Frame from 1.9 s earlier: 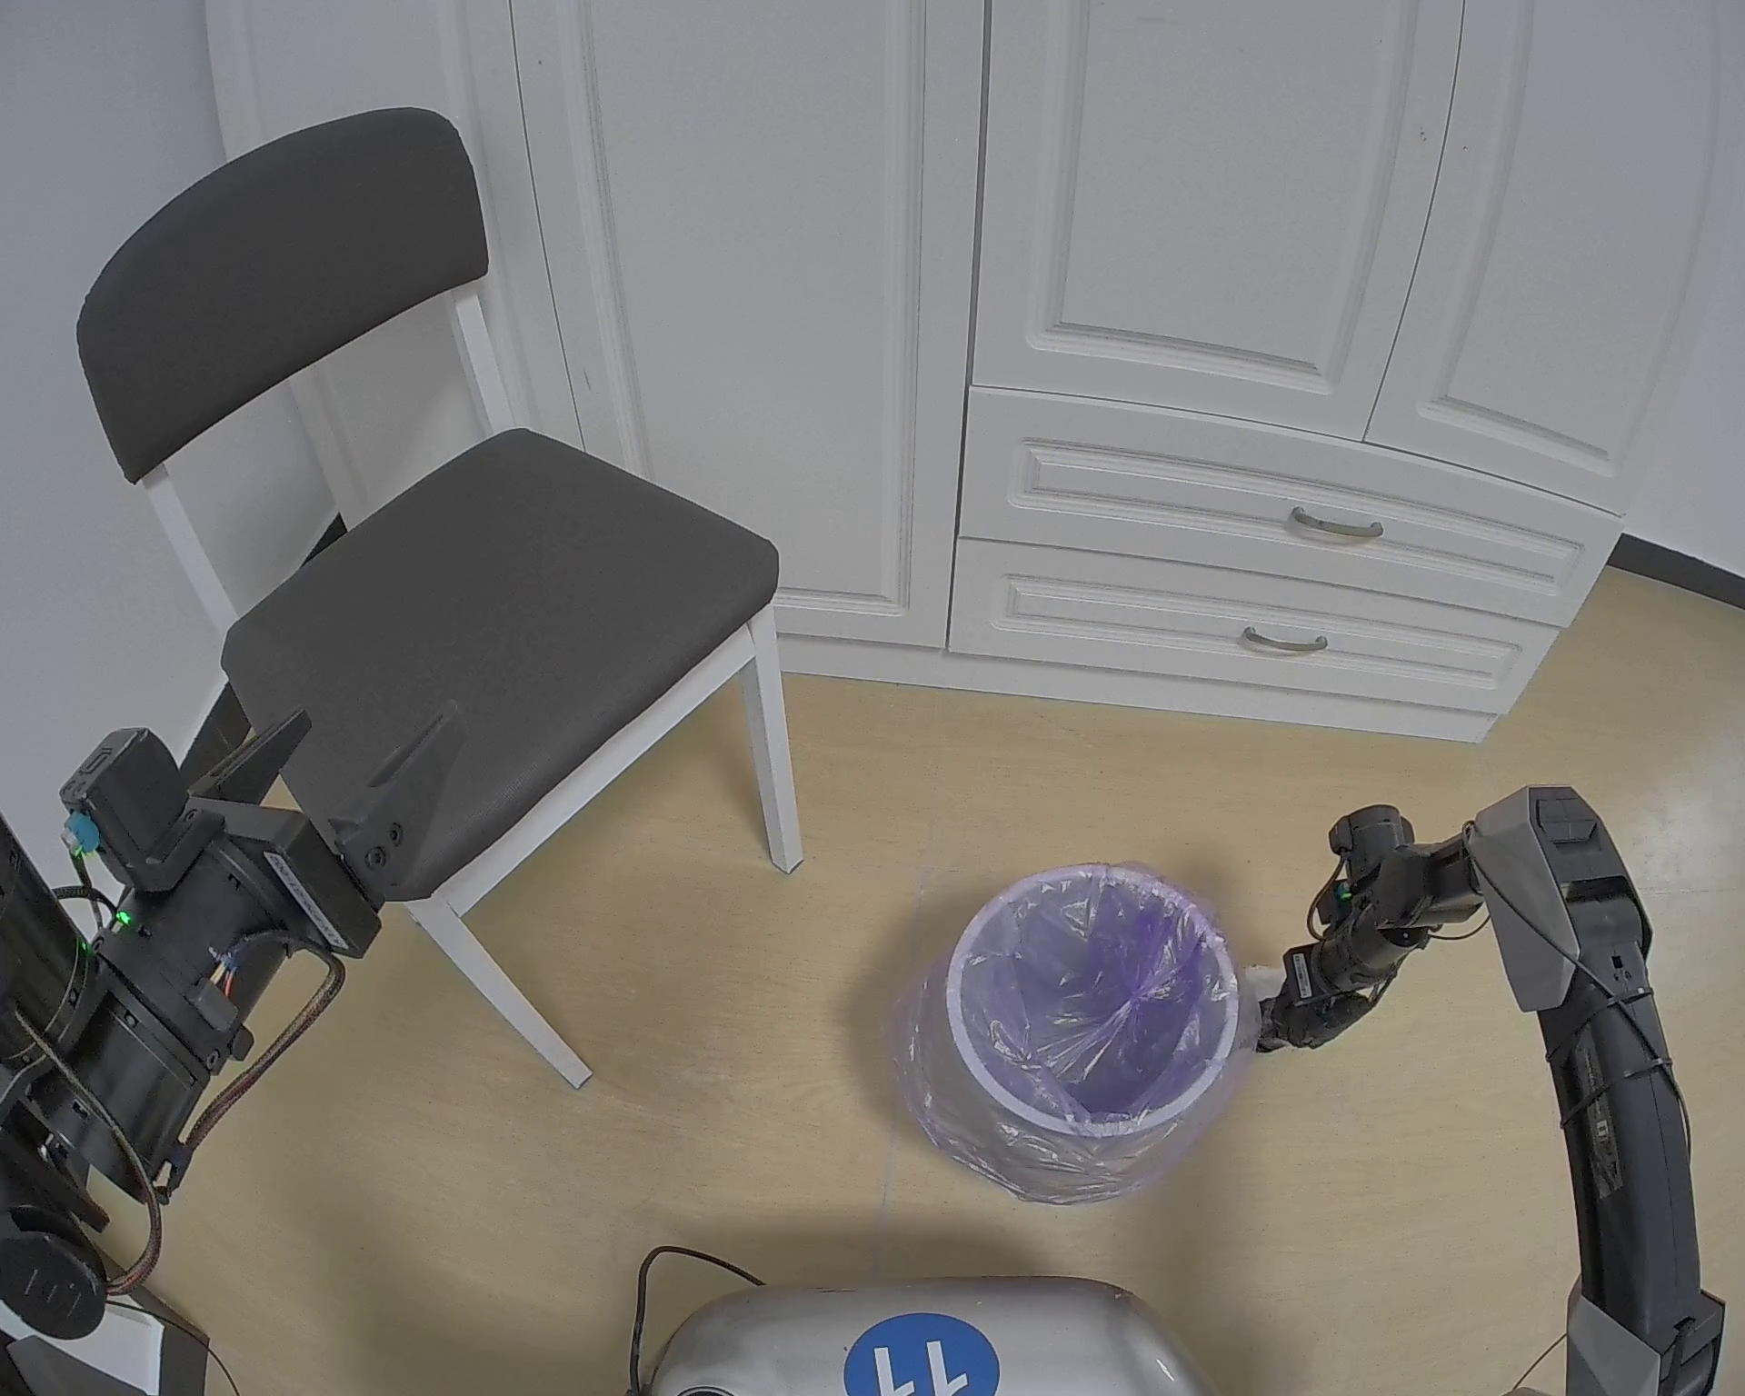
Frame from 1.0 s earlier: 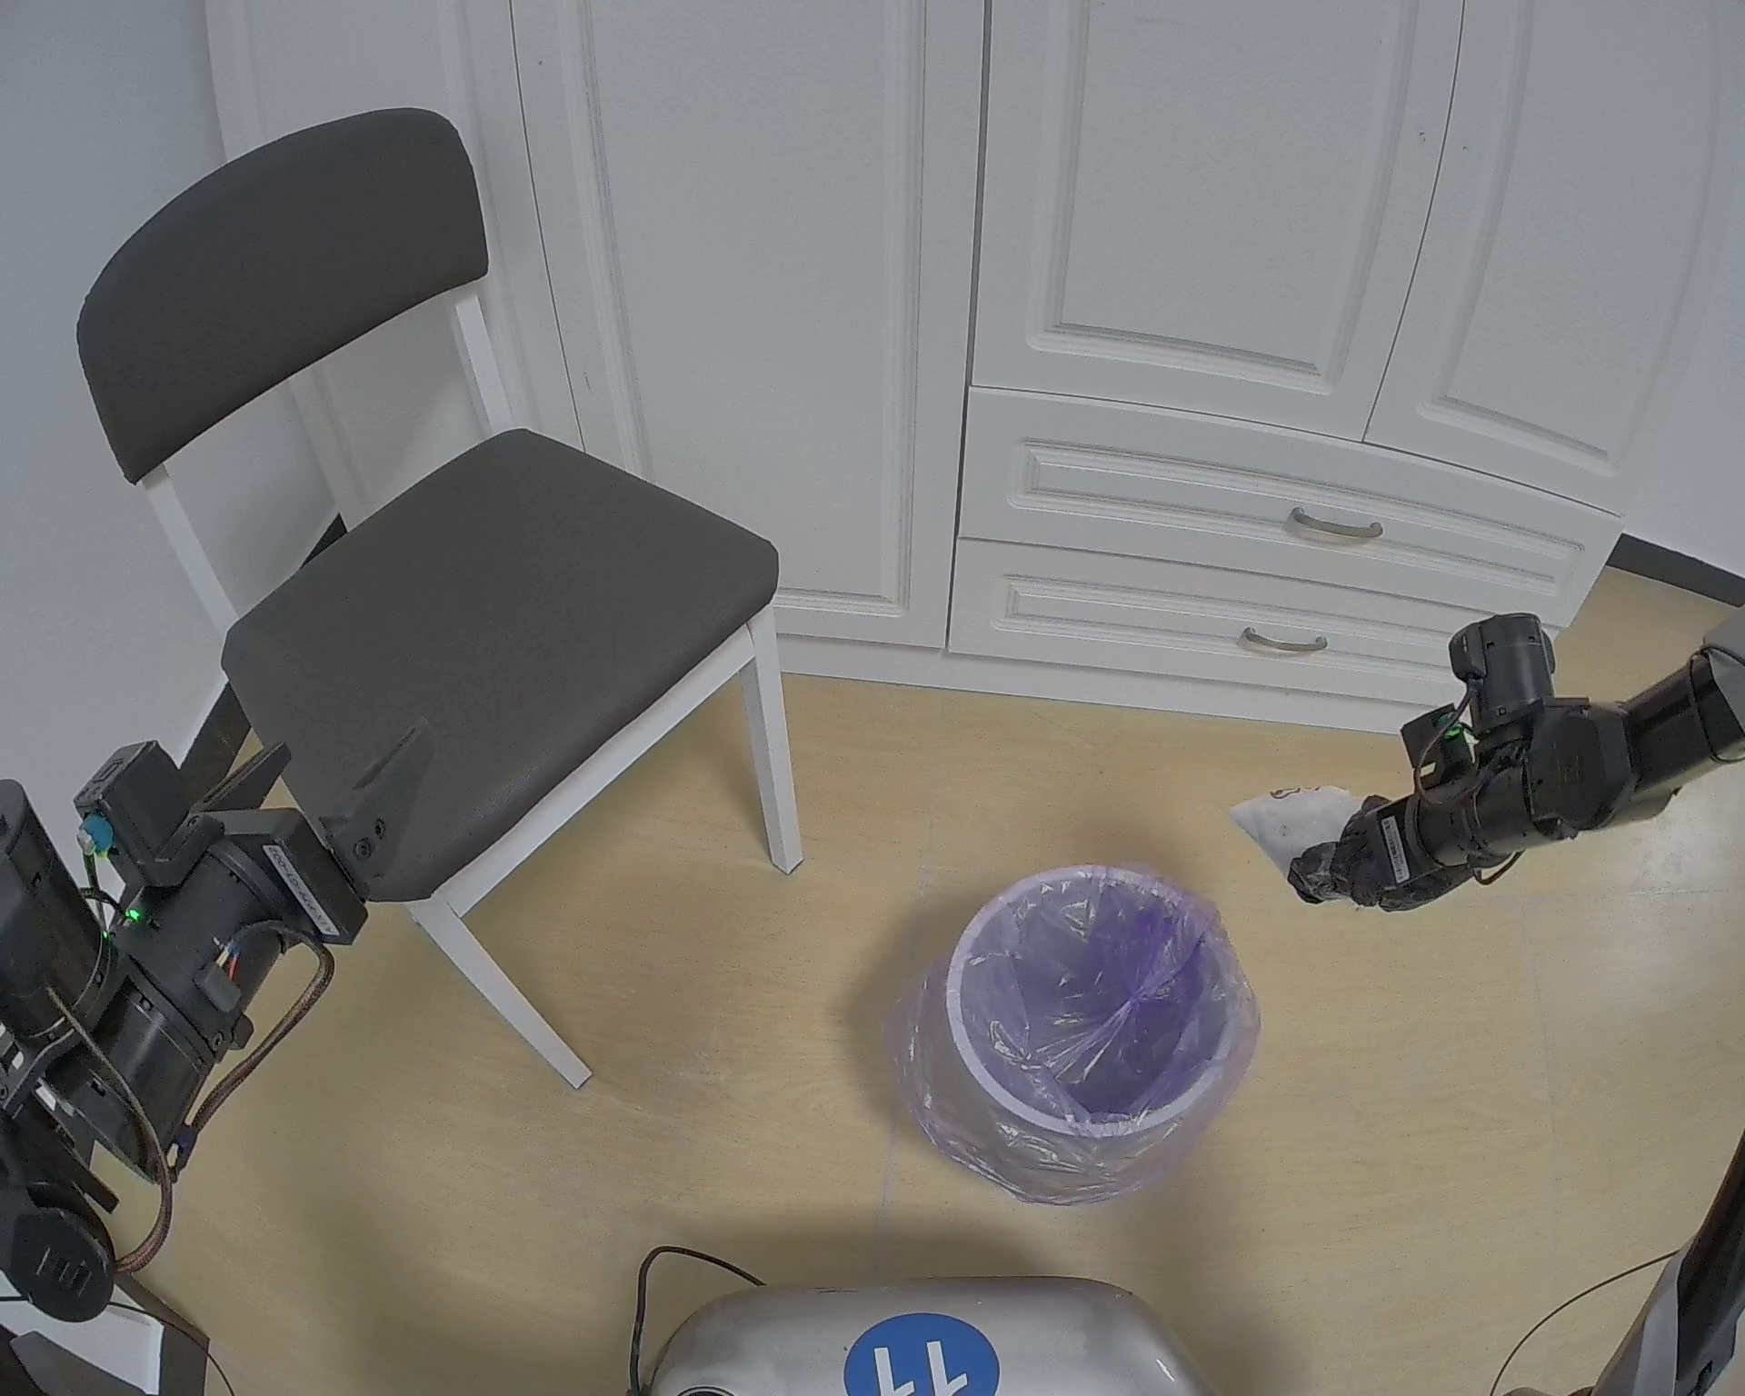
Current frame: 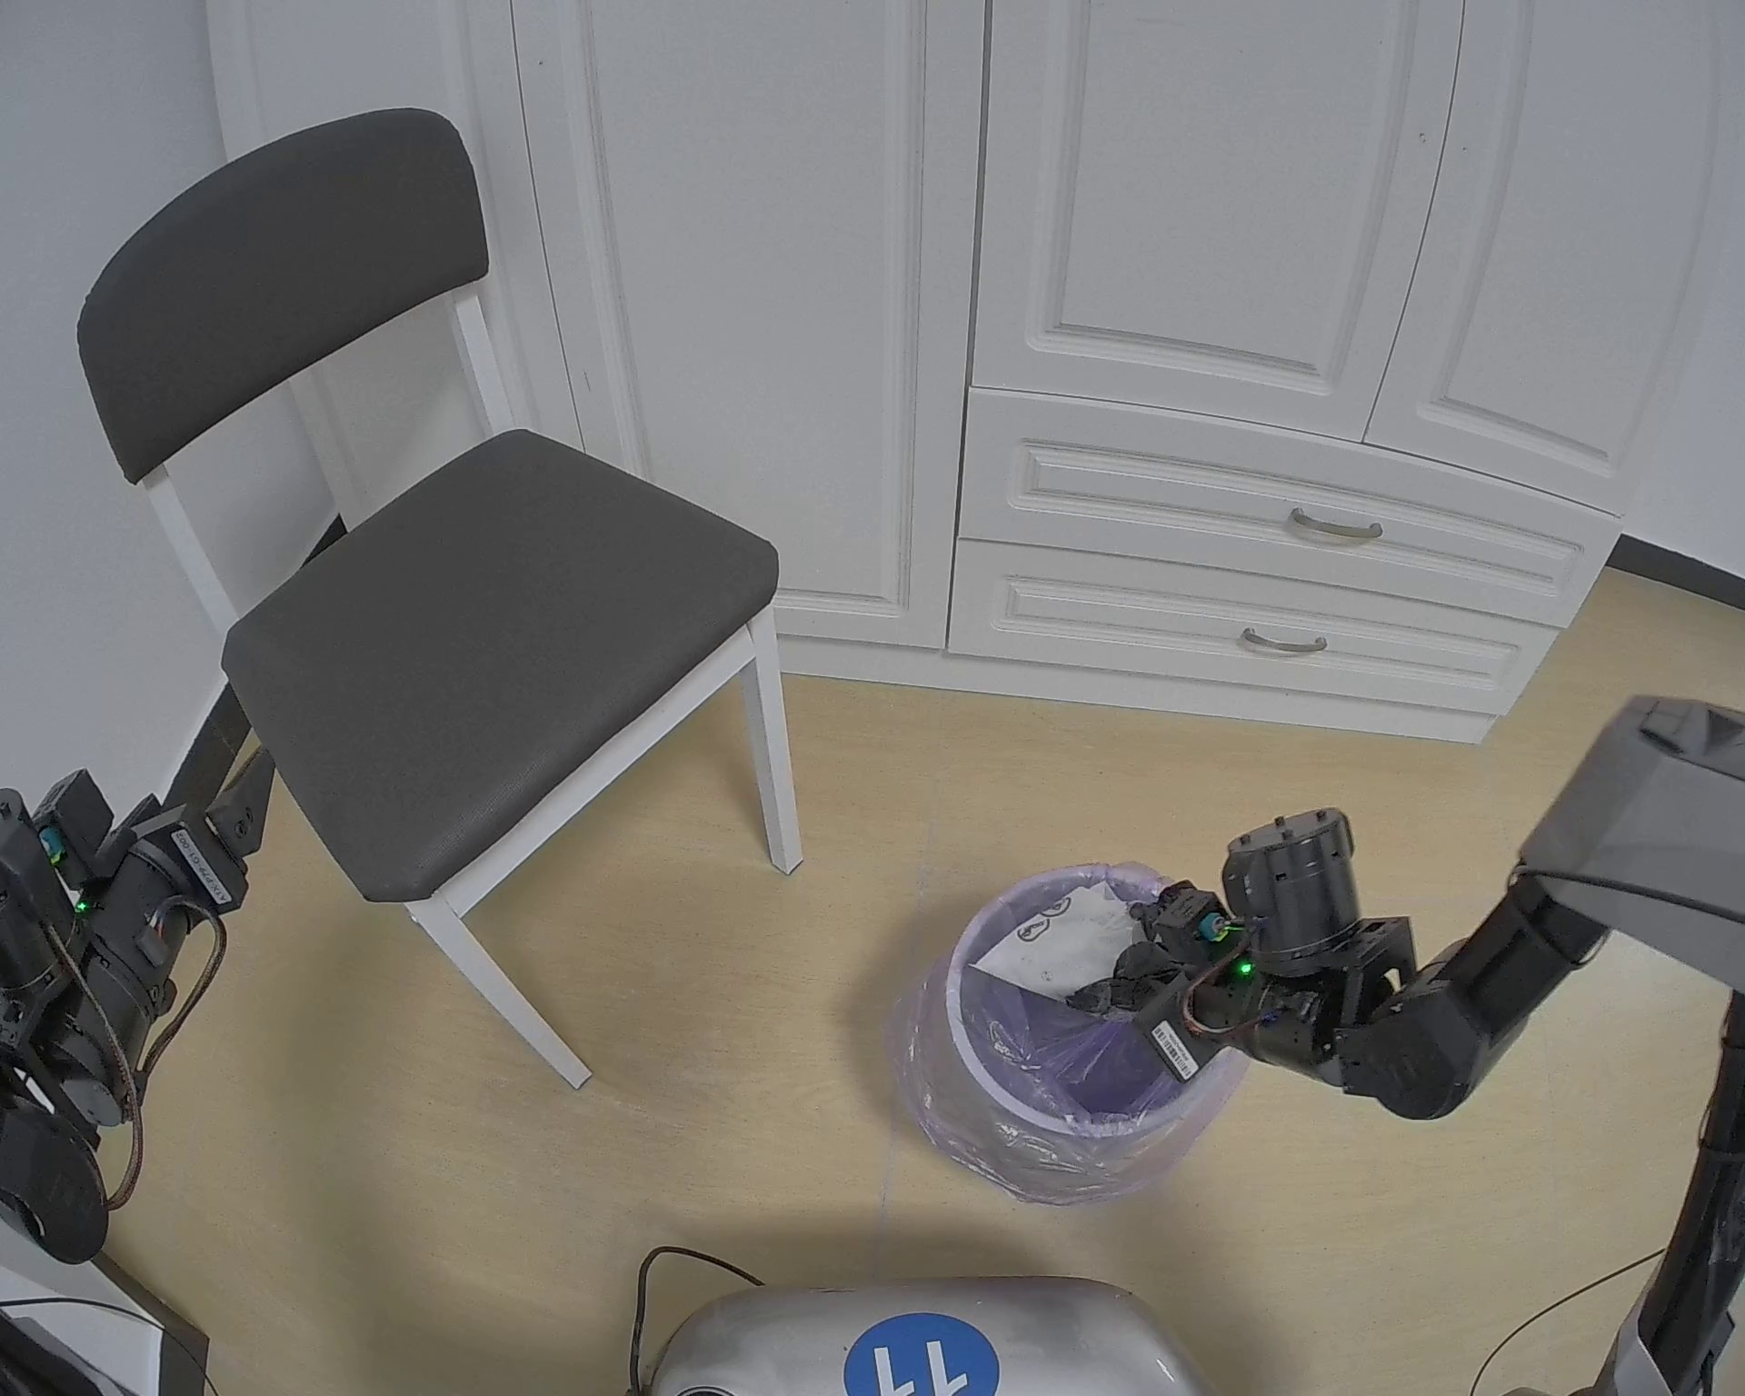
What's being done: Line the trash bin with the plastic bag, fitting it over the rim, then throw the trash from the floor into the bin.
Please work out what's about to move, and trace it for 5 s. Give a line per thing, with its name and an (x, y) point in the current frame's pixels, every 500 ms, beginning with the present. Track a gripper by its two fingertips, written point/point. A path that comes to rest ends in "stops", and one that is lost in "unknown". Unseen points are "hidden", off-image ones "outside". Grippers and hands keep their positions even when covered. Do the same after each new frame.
crumpled white and black plastic wrapper: (1080, 957) (1082, 1044) (1069, 1033) (1071, 1036) (1073, 1040) (1076, 1043) (1081, 1048) stops
robot's left gripper: (153, 804)/(259, 755) (132, 800)/(235, 749) (131, 806)/(233, 754) (129, 807)/(230, 754) (128, 809)/(229, 757) (134, 822)/(235, 771) (137, 828)/(238, 778) (133, 826)/(233, 775) (145, 865)/(250, 826) (195, 855)/(310, 830) (255, 892)/(389, 899)
robot's right gripper: (1158, 974)/(1165, 968) (1150, 1051)/(1156, 1045) (1130, 1033)/(1136, 1028) (1123, 1017)/(1129, 1012) (1148, 1063)/(1154, 1057) (1124, 1035)/(1130, 1030) (1084, 1062)/(1164, 1004) (1082, 1060)/(1178, 981) (1156, 1010)/(1254, 930) (1227, 956)/(1331, 882) (1368, 859)/(1487, 815)

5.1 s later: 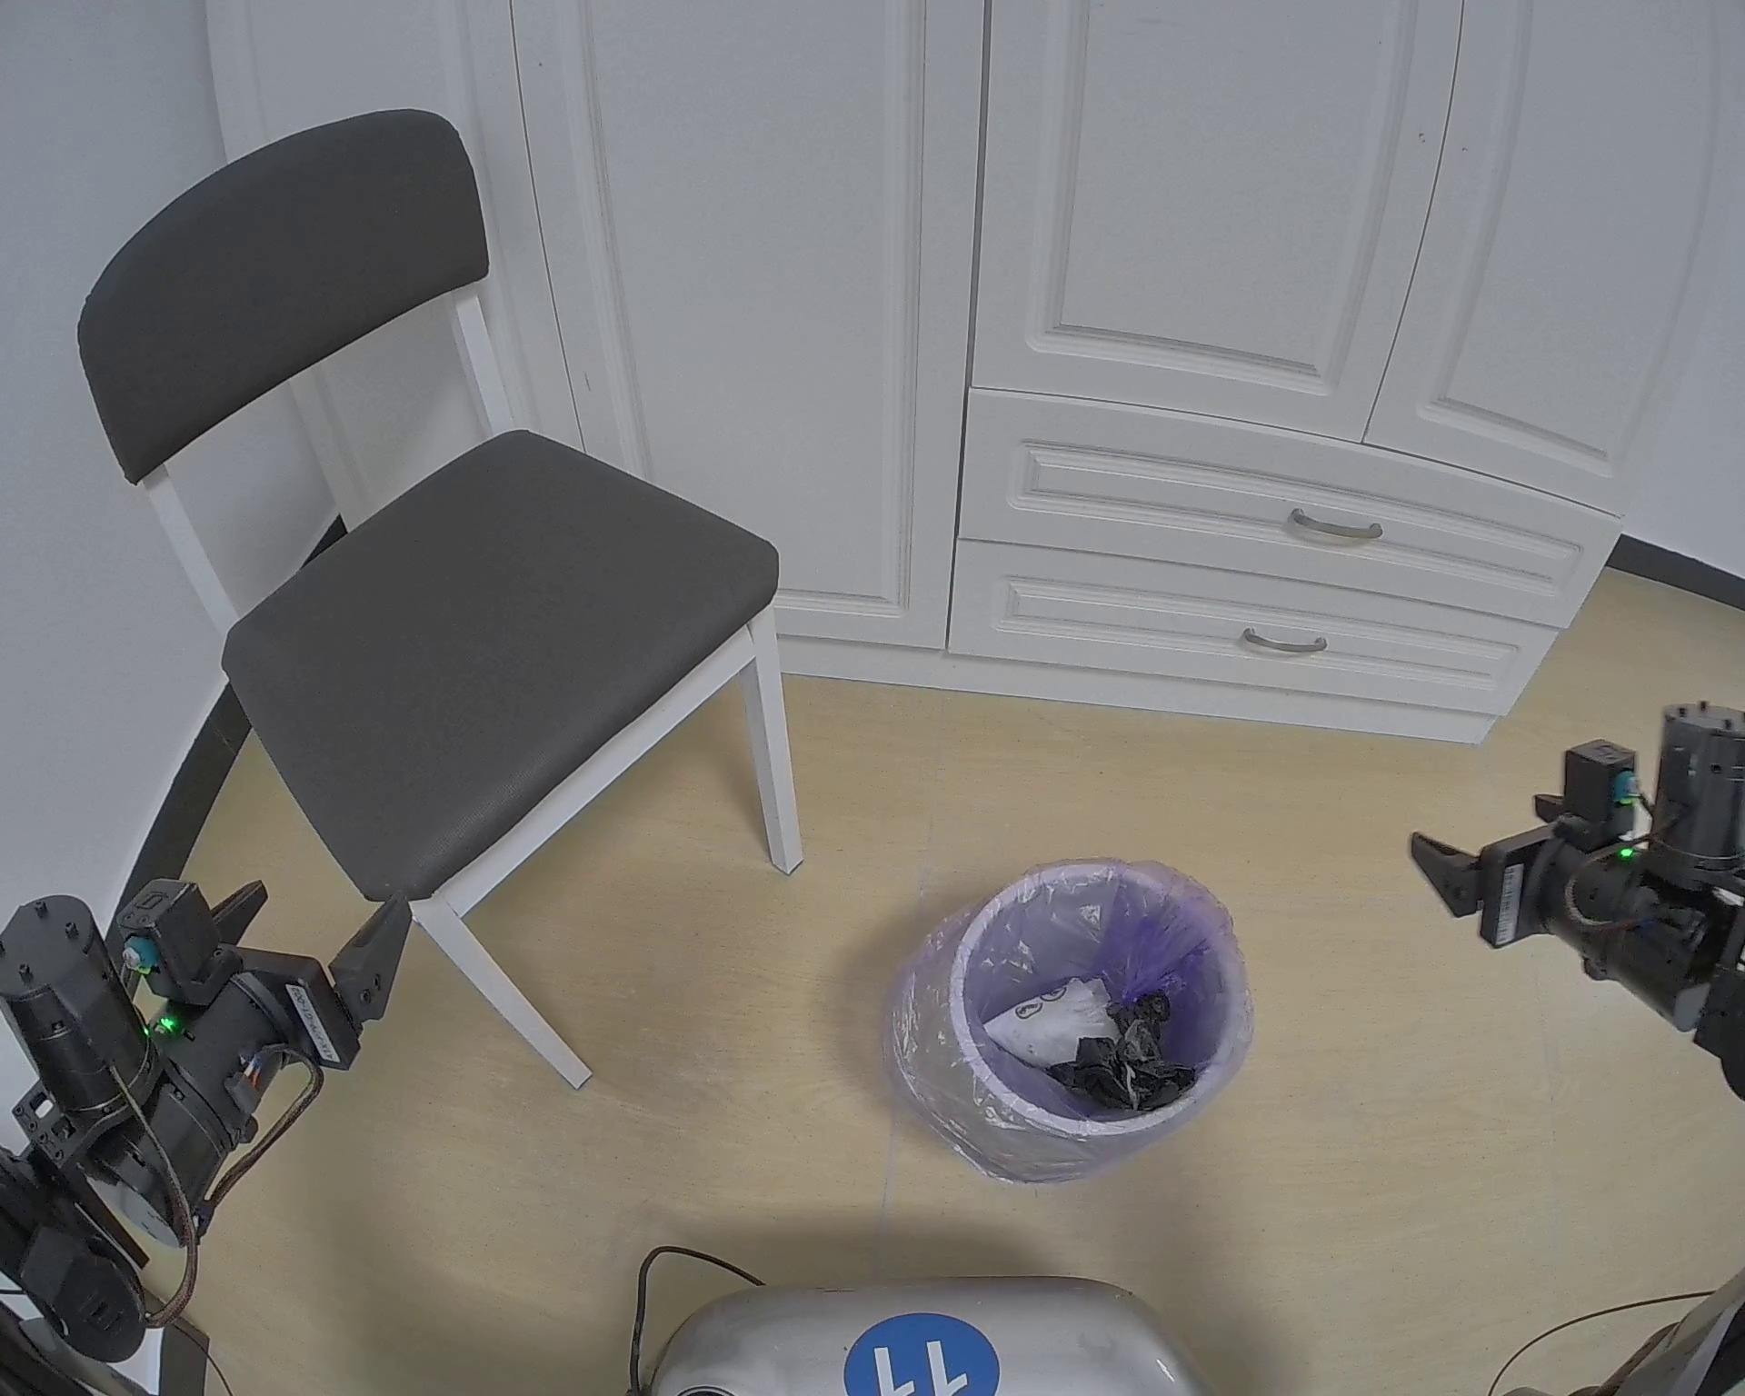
robot's left gripper: (262, 891)/(398, 901) (219, 761)/(354, 757) (120, 630)/(248, 600) (8, 583)/(111, 535) (63, 781)/(156, 835) (4, 859)/(61, 944) outside outside outside outside/(3, 1100) (38, 1154)/(150, 1192)
robot's right gripper: (1423, 841)/(1539, 805) (1657, 695)/outside outside outside outside outside outside outside outside outside outside

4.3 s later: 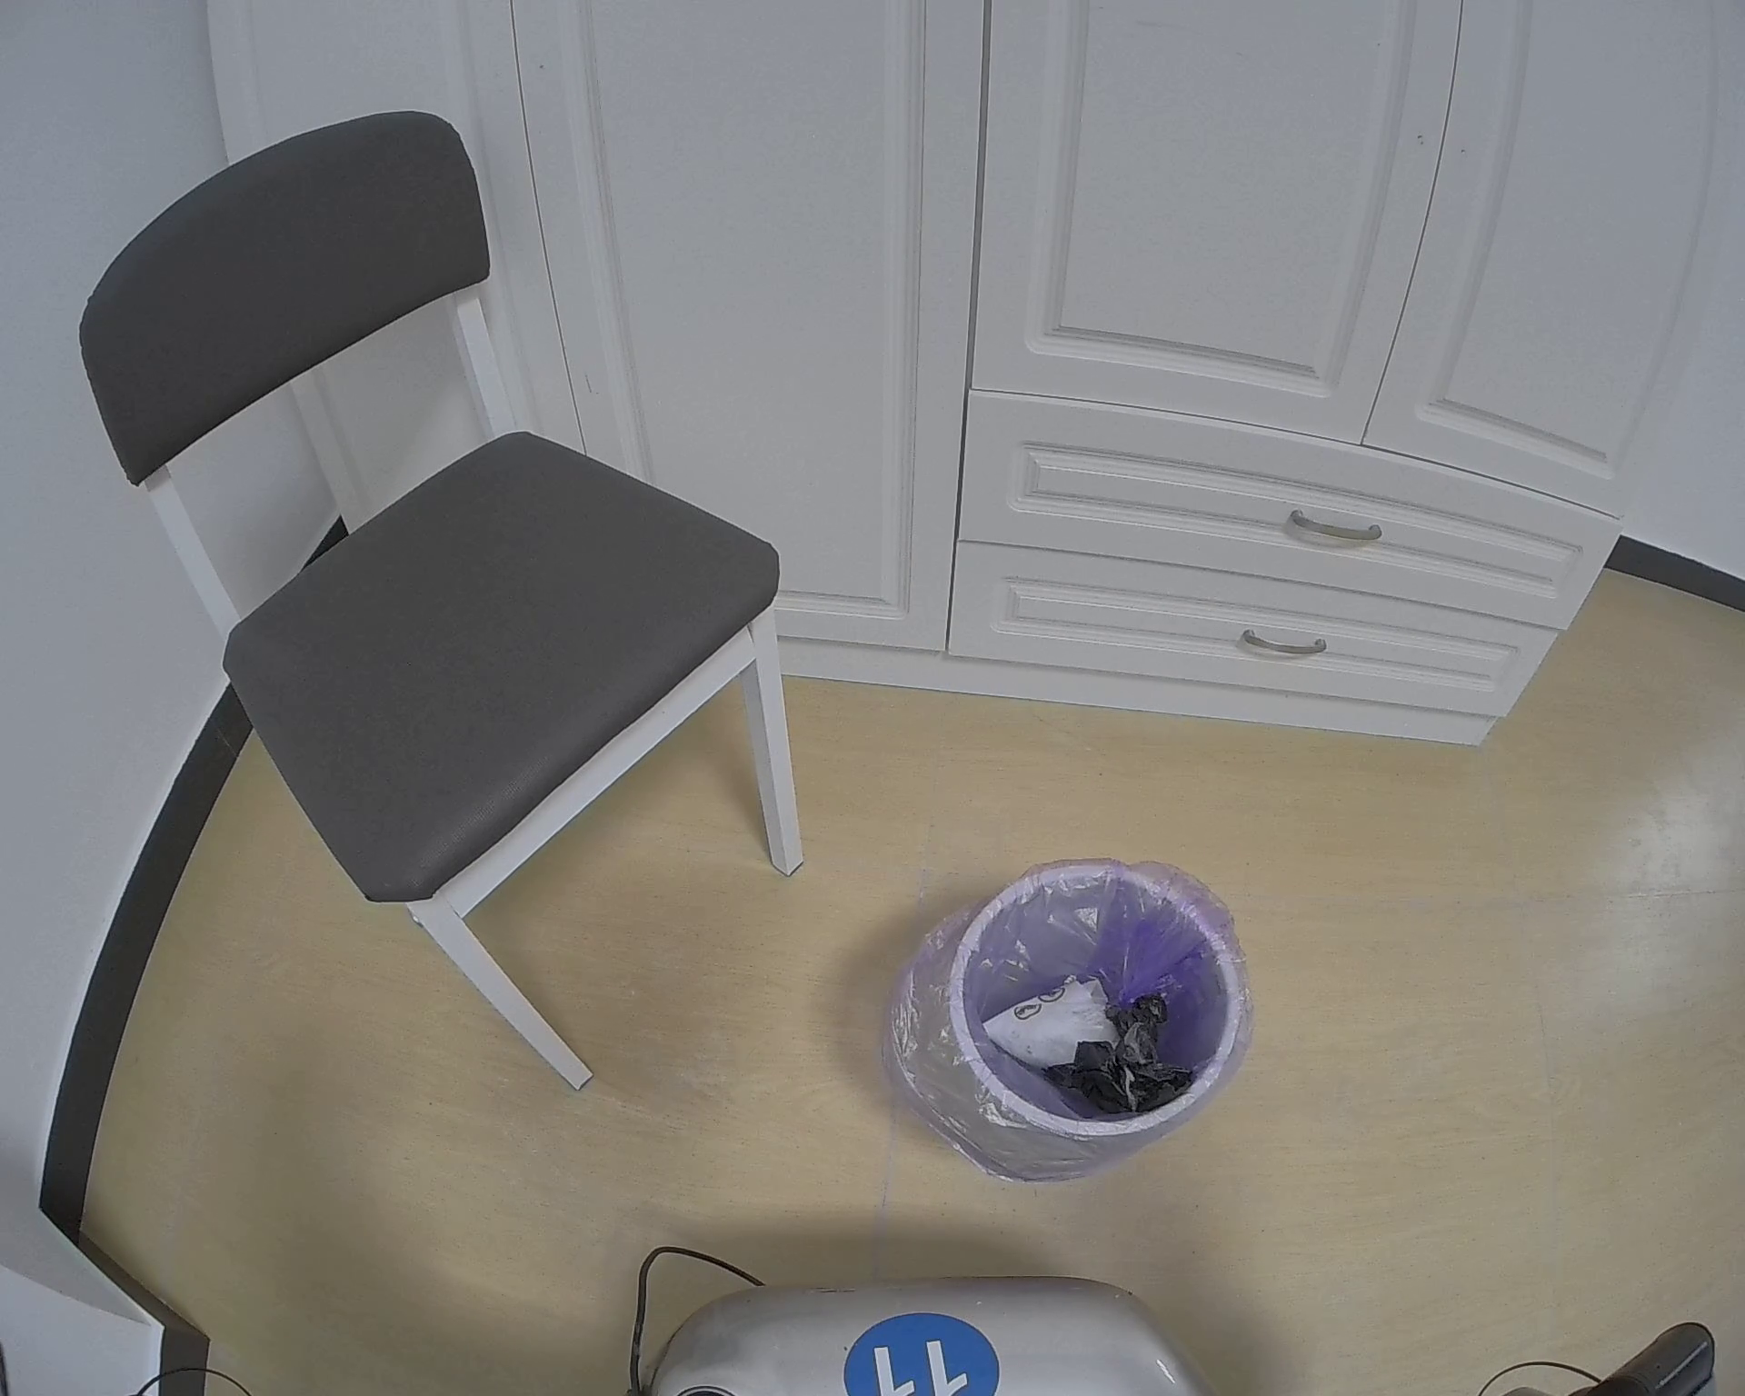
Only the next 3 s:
robot's left gripper: outside (17, 1131)/(121, 1167) (41, 1155)/(156, 1197) (18, 1146)/(138, 1185) (84, 1174)/(212, 1243) stops
robot's right gripper: outside outside outside outside (1662, 1152)/outside (1601, 1215)/(1701, 1137) (1607, 1208)/(1704, 1136)

